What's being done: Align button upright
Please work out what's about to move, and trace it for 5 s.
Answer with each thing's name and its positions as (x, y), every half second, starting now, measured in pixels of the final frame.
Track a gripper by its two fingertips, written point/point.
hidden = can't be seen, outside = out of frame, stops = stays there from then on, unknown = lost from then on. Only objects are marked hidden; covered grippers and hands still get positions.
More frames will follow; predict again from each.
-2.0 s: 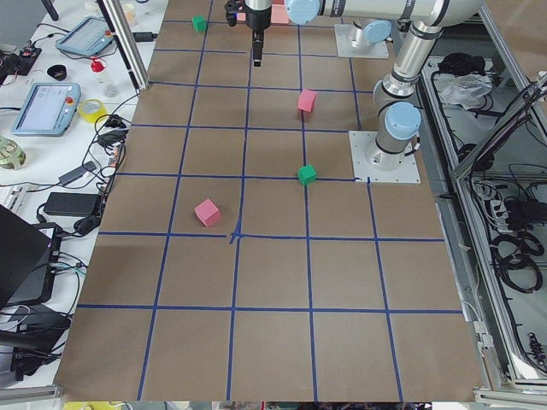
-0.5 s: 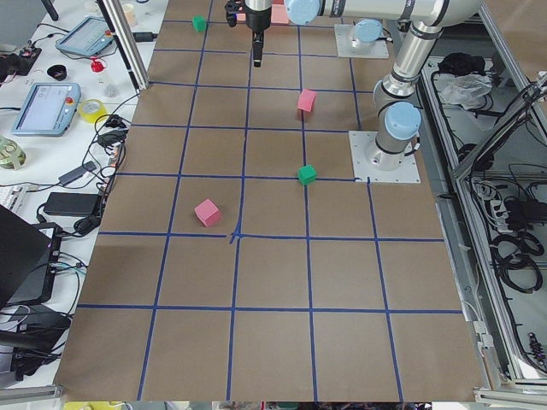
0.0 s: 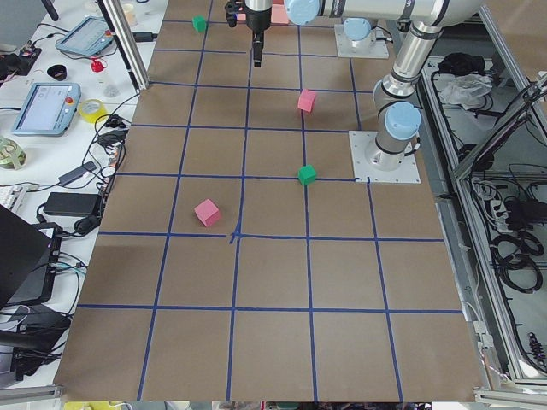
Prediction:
robot's left gripper: (258, 68)/(258, 50) (258, 68)/(258, 50) (258, 68)/(258, 50) (258, 68)/(257, 50) (256, 69)/(256, 51) (252, 71)/(254, 53) stops
robot's right gripper: outside outside outside (255, 4)/outside (257, 7)/outside (258, 8)/outside (259, 9)/outside (260, 9)/(261, 0) (260, 7)/(260, 3) outside outside

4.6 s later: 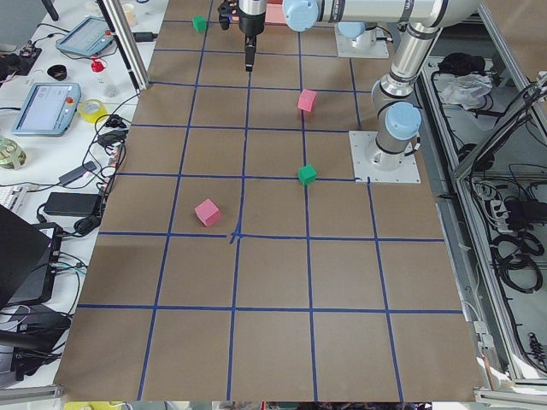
yellow-capped push button: hidden hidden hidden (239, 56) (243, 68) (247, 80) (249, 86) stops
robot's left gripper: (249, 72)/(250, 54) (249, 72)/(250, 54) (249, 73)/(250, 55) (249, 74)/(250, 56) (250, 74)/(251, 56) (251, 74)/(251, 56) (252, 72)/(253, 54) (256, 74)/(256, 56) (260, 75)/(259, 57) (261, 79)/(258, 61) (265, 94)/(262, 77)
robot's right gripper: outside outside (239, 11)/(239, 7) (240, 59)/(240, 54) (246, 82)/(246, 76) (247, 86)/(248, 81) (249, 88)/(249, 82) (248, 88)/(249, 82) (244, 81)/(245, 69) (237, 42)/(239, 31) outside

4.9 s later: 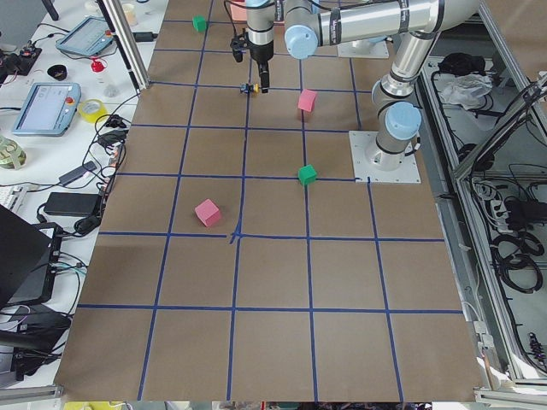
yellow-capped push button: (249, 88) (249, 88) (249, 88) (249, 88) (249, 88) (248, 88) (240, 86) (232, 84) (225, 81) (230, 73) (234, 66)
robot's left gripper: (265, 92)/(262, 75) (264, 94)/(259, 77) (260, 84)/(258, 67) (261, 85)/(260, 69) (257, 90)/(258, 75) (257, 97)/(258, 83) (255, 96)/(256, 88) (244, 89)/(244, 82) (233, 86)/(232, 78) (239, 68)/(235, 61) (248, 57)/(240, 53)
robot's right gripper: (253, 1)/outside outside stops

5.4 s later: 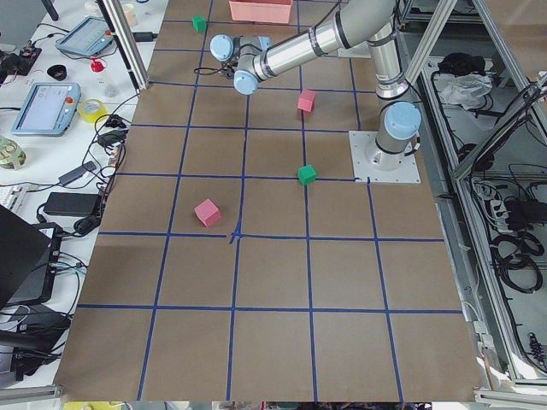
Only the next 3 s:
robot's left gripper: (250, 61)/(242, 59) (253, 72)/(246, 70) (255, 71)/(243, 68) (247, 54)/(228, 47) (246, 32)/(225, 19) (256, 56)/(250, 38) (247, 68)/(250, 49)

